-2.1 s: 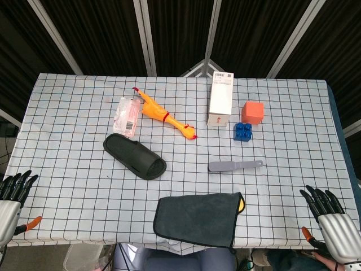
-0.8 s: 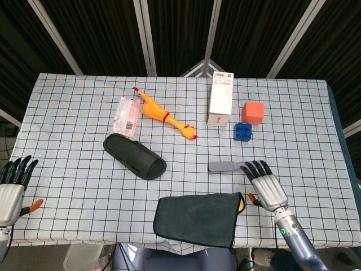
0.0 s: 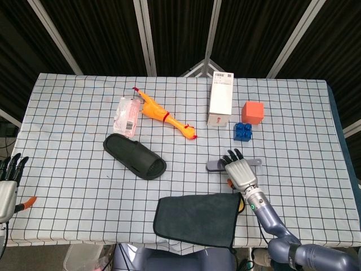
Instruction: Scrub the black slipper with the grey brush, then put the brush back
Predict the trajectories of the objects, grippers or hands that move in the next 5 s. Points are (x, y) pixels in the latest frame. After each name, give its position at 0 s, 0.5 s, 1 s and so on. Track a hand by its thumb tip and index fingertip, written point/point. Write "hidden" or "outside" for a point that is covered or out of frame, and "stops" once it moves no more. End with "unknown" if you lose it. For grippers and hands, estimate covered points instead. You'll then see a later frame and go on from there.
grey brush: (232, 164) (231, 161) (233, 165) (233, 165) (233, 165) (233, 167) (229, 166) (220, 161) (211, 160) (188, 164) (176, 159)
left robot hand: (36, 198)/(28, 158) (32, 196)/(24, 156) (33, 196)/(24, 156) (33, 197)/(25, 157) (34, 198)/(26, 157) (35, 198)/(27, 157) (42, 194)/(40, 159) (59, 179)/(65, 152) (80, 166)/(89, 143) (94, 166)/(105, 145) (99, 168)/(111, 149)
right robot hand: (228, 180)/(219, 160) (224, 177)/(215, 158) (225, 176)/(214, 157) (223, 177)/(215, 159) (223, 178)/(216, 161) (222, 178)/(216, 162) (217, 177)/(211, 161) (208, 173)/(201, 157) (200, 172)/(192, 156) (177, 176)/(172, 158) (165, 170)/(159, 153)

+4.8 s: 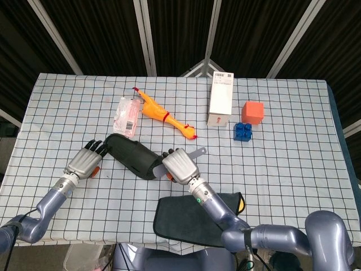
grey brush: (179, 161) (172, 154) (164, 158) (167, 158) (173, 158) (166, 164) (164, 165) (176, 158) (185, 151) (206, 152) (239, 163)
left robot hand: (99, 167)/(111, 147) (100, 169)/(112, 151) (102, 169)/(114, 151) (101, 170)/(113, 152) (100, 171)/(113, 152) (103, 172)/(115, 153) (104, 172)/(116, 153) (103, 172)/(115, 154) (102, 172)/(115, 153) (96, 173)/(108, 150) (83, 178)/(92, 150)
right robot hand: (168, 173)/(164, 155) (161, 166)/(152, 150) (152, 171)/(144, 154) (156, 170)/(151, 152) (161, 169)/(155, 152) (153, 174)/(145, 160) (151, 176)/(142, 162) (162, 169)/(155, 153) (170, 162)/(164, 146) (190, 162)/(184, 148) (219, 172)/(214, 159)

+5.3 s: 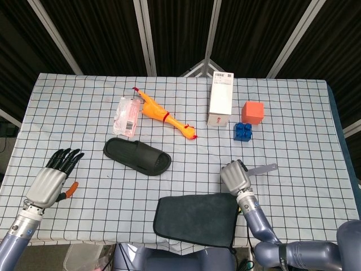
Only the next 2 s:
grey brush: (248, 172) (245, 174) (239, 167) stops
right robot hand: (226, 181)/(222, 168) (225, 181)/(218, 163) (222, 180)/(215, 162) (225, 181)/(218, 165) (236, 181)/(230, 162)

